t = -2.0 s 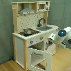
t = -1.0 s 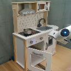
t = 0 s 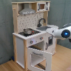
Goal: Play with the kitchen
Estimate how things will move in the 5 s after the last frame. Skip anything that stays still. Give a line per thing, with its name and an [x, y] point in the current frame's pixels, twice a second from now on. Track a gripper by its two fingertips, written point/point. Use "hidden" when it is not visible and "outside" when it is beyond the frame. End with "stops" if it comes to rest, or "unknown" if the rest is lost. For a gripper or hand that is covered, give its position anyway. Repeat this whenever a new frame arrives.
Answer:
gripper: [49, 33]/[56, 36] [47, 31]/[53, 34] [45, 28]/[50, 31] [42, 25]/[48, 29] [40, 21]/[45, 26] [39, 18]/[43, 24] [37, 17]/[41, 23] [35, 18]/[40, 24] [34, 20]/[39, 25] [34, 20]/[39, 26] [33, 21]/[39, 25]

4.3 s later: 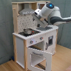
gripper: [34, 20]/[39, 26] [33, 21]/[39, 25] [33, 21]/[39, 25] [33, 22]/[39, 26] [33, 24]/[39, 26] [33, 25]/[39, 27] [32, 27]/[39, 28] [32, 28]/[38, 29] [31, 29]/[37, 30] [30, 31]/[36, 32] [29, 32]/[35, 33]

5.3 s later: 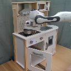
small silver pot: [28, 31] [29, 30] [31, 29] [34, 27] [36, 27] [39, 27] [41, 26] [43, 26] [46, 26] [48, 26] [49, 25]
gripper: [32, 32]/[32, 32] [33, 31]/[33, 31] [36, 29]/[36, 29] [38, 28]/[38, 28] [41, 27]/[41, 27] [43, 27]/[43, 27] [46, 26]/[46, 26] [48, 26]/[48, 26] [50, 26]/[50, 26] [52, 26]/[52, 26] [53, 25]/[53, 25]

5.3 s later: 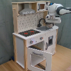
small silver pot: [49, 25] [48, 25] [47, 25] [45, 26] [44, 28] [43, 29] stops
gripper: [53, 25]/[53, 25] [52, 26]/[52, 26] [50, 26]/[50, 26] [48, 27]/[48, 27] [47, 29]/[47, 29] [46, 30]/[46, 30] [44, 29]/[48, 31] [43, 28]/[47, 30] [41, 27]/[45, 29] [42, 25]/[46, 27] [43, 24]/[47, 26]

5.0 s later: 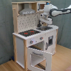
gripper: [43, 24]/[47, 26] [43, 24]/[47, 26] [44, 24]/[48, 26] [44, 23]/[49, 26] [44, 25]/[50, 27] [43, 26]/[49, 28] [43, 25]/[49, 28] [43, 25]/[49, 27] [41, 26]/[47, 28] [39, 28]/[45, 30] [38, 29]/[44, 31]

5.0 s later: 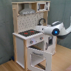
gripper: [38, 29]/[44, 31] [38, 28]/[43, 30] [39, 28]/[43, 30] [40, 28]/[44, 31] [41, 29]/[45, 32] [43, 30]/[46, 32] [44, 31]/[47, 34] [45, 32]/[47, 36] [45, 33]/[47, 37] [46, 34]/[47, 38] [46, 34]/[47, 39]

